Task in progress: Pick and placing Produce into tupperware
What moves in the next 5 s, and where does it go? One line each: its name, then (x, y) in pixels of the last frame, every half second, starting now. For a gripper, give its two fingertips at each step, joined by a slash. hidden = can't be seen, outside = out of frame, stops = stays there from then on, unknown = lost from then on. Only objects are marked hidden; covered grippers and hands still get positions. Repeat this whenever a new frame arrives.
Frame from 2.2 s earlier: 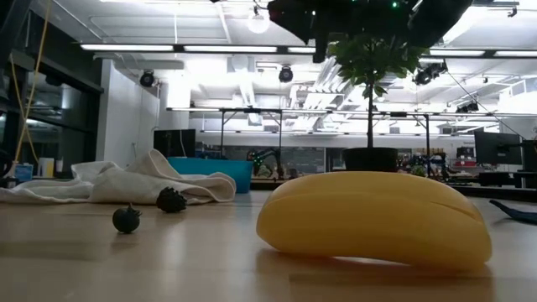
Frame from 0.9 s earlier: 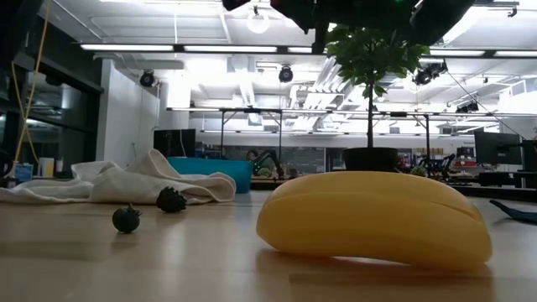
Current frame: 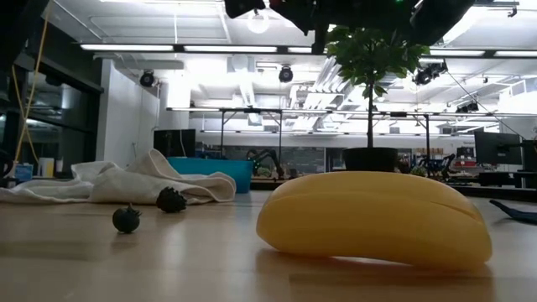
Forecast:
red cherry: (274, 3) (274, 3) (274, 3) (274, 3) (274, 2) (269, 8) (253, 34) (237, 87) (217, 133) (208, 157) hidden
robot's left gripper: (262, 6)/outside (262, 3)/outside outside outside outside outside (242, 31)/(242, 31) (231, 81)/(231, 81) (210, 125)/(210, 125) (204, 153)/(204, 153) (205, 153)/(206, 153)
robot's right gripper: outside/(269, 3) outside/(269, 3) outside/(269, 4) outside/(269, 3) outside/(270, 0) outside outside outside/(270, 3) outside/(268, 8) outside/(267, 13) outside/(267, 15)

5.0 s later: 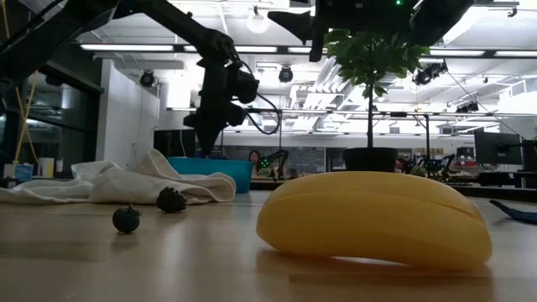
robot's left gripper: (205, 153)/(206, 153) (207, 110)/(211, 108) (212, 37)/(214, 34) (177, 13)/(179, 9) (106, 52)/(103, 43) (104, 111)/(99, 106) (136, 132)/(125, 122) (147, 168)/(133, 160) (161, 181)/(148, 175) (175, 194)/(164, 192) (175, 203)/(163, 203)
robot's right gripper: outside/(267, 15) outside/(267, 16) (302, 35)/(301, 55) (322, 28)/(318, 53) (312, 29)/(314, 54) (305, 34)/(310, 57) (304, 41)/(311, 62) (305, 44)/(312, 64) stops

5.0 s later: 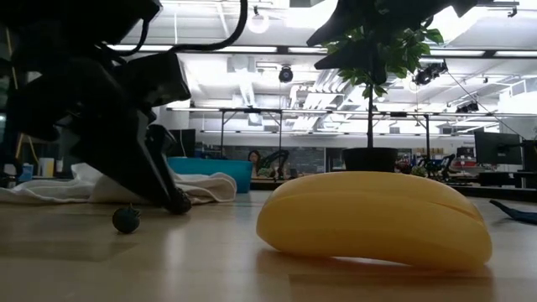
bumpy blackberry: (177, 202) (177, 202) (180, 201) (180, 201) (180, 201) (183, 200) (186, 198) (203, 183) (246, 122) (251, 81) (220, 77)
robot's left gripper: (175, 203)/(163, 203) (178, 200)/(164, 201) (193, 196)/(181, 197) (186, 200)/(169, 200) (181, 204)/(166, 204) (177, 204)/(168, 203) (181, 200)/(174, 199) (196, 185)/(192, 181) (239, 124)/(239, 120) (246, 83)/(249, 79) (215, 78)/(218, 76)
robot's right gripper: (307, 46)/(314, 67) (307, 46)/(314, 67) (307, 46)/(314, 66) (307, 46)/(314, 66) (307, 46)/(314, 66) (307, 46)/(314, 66) (307, 46)/(314, 66) (300, 27)/(305, 49) outside/(298, 22) outside outside

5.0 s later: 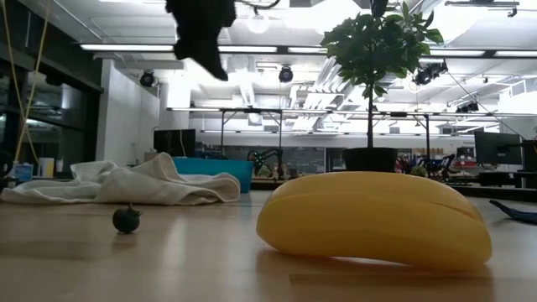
bumpy blackberry: (222, 75) (208, 96) (206, 127) hidden hidden hidden hidden hidden hidden hidden hidden
robot's left gripper: (218, 77)/(220, 74) (203, 94)/(205, 92) (202, 133)/(205, 131) (198, 158)/(201, 157) (199, 159)/(203, 158) (196, 143)/(200, 139) (201, 80)/(204, 72) (171, 70)/(173, 56) (156, 73)/(158, 58) (124, 35)/(121, 14) (134, 4)/outside
robot's right gripper: outside outside outside outside/(326, 5) outside/(327, 9) outside/(327, 10) outside/(331, 19) outside/(334, 21) (331, 9)/(330, 35) outside/(284, 7) (296, 13)/(305, 46)

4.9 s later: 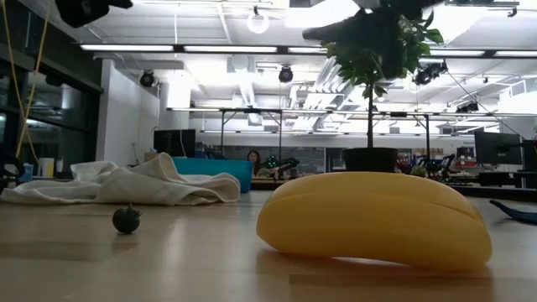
small dark round fruit: hidden hidden hidden hidden hidden hidden hidden hidden hidden (271, 82) (258, 64)
robot's left gripper: (130, 5)/outside (148, 3)/outside (149, 5)/outside (150, 15)/outside (149, 16)/outside (148, 16)/outside (148, 16)/outside (148, 16)/outside (147, 16)/outside (147, 16)/outside (146, 19)/(139, 8)
robot's right gripper: (294, 1)/(302, 36) (350, 96)/(354, 117) (393, 133)/(382, 144) (368, 187)/(360, 190) (348, 210)/(343, 208) (351, 220)/(347, 216) (350, 219)/(347, 216) (350, 219)/(348, 217) (322, 171)/(322, 175) (265, 70)/(266, 82) (251, 50)/(251, 61)

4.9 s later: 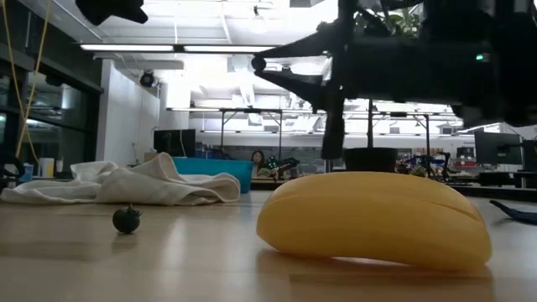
small dark round fruit: (258, 64) hidden (222, 16) (237, 46) (231, 48) (226, 49) (222, 54) stops
robot's left gripper: (146, 20)/(142, 7) (154, 15)/(147, 9) (159, 13)/(159, 9) (172, 47)/(173, 43) (200, 52)/(199, 45) (210, 71)/(206, 59) (213, 63)/(208, 51) (214, 62)/(208, 50) (218, 67)/(213, 56) stops
robot's right gripper: (256, 57)/(256, 68) outside (221, 11)/(218, 18) (236, 42)/(233, 48) (236, 53)/(234, 58) (225, 47)/(223, 52) (222, 49)/(220, 55) (220, 54)/(218, 60) stops

